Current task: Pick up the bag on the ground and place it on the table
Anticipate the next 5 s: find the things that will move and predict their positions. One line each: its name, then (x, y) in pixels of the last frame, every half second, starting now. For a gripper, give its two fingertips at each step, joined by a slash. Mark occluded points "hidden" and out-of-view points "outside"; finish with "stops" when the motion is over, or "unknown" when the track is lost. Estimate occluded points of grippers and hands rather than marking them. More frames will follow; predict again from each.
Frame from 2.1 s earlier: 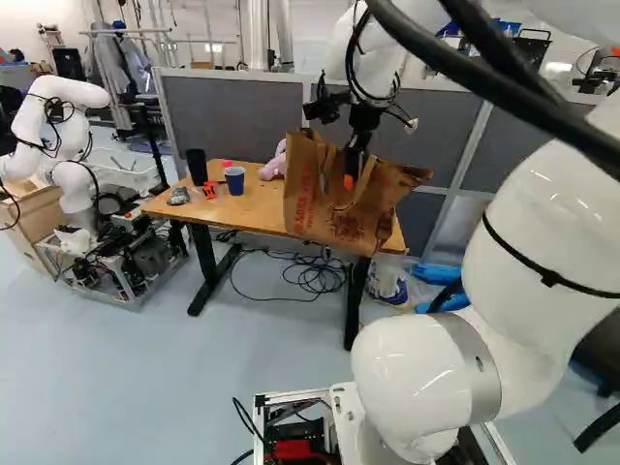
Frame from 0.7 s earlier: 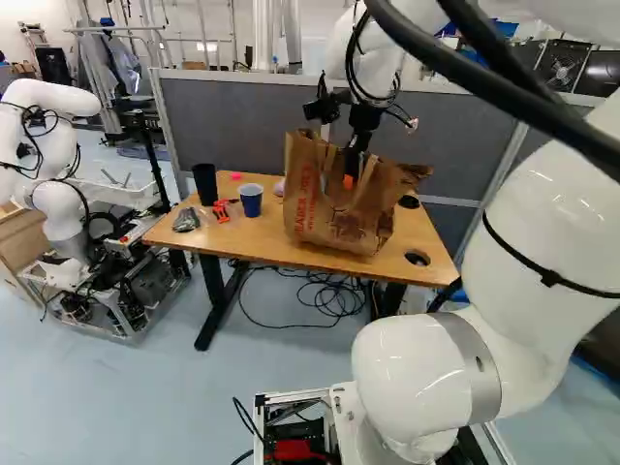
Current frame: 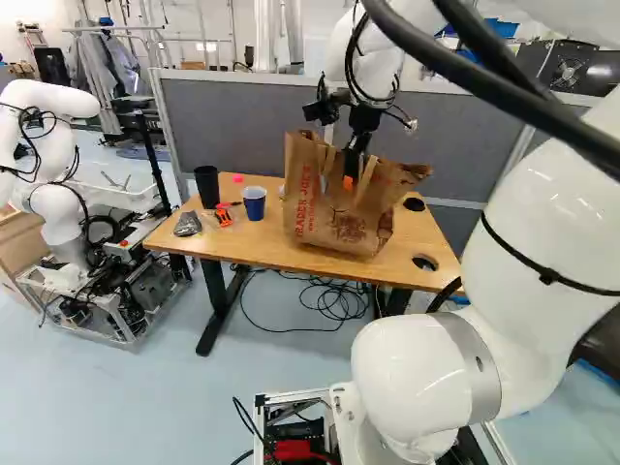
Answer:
robot's right gripper: (347, 188)/(348, 188) (346, 199)/(346, 199) (342, 204)/(350, 195) (338, 198)/(357, 177) (339, 187)/(359, 165) (341, 175)/(362, 151) (341, 166)/(363, 142) stops

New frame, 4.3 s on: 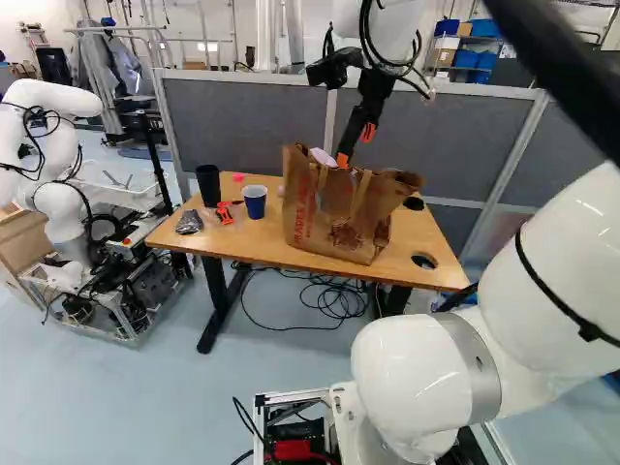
brown paper Trader Joe's bag: (343, 204) (343, 198) (342, 192) (343, 185) (344, 178) stops
robot's right gripper: (341, 166)/(363, 142) (341, 166)/(363, 142) (341, 166)/(363, 142) (341, 166)/(363, 142) (341, 166)/(363, 142) (341, 167)/(363, 143) (338, 170)/(362, 146) (334, 176)/(361, 152) (329, 183)/(359, 160) (324, 190)/(358, 171) (321, 197)/(358, 183)

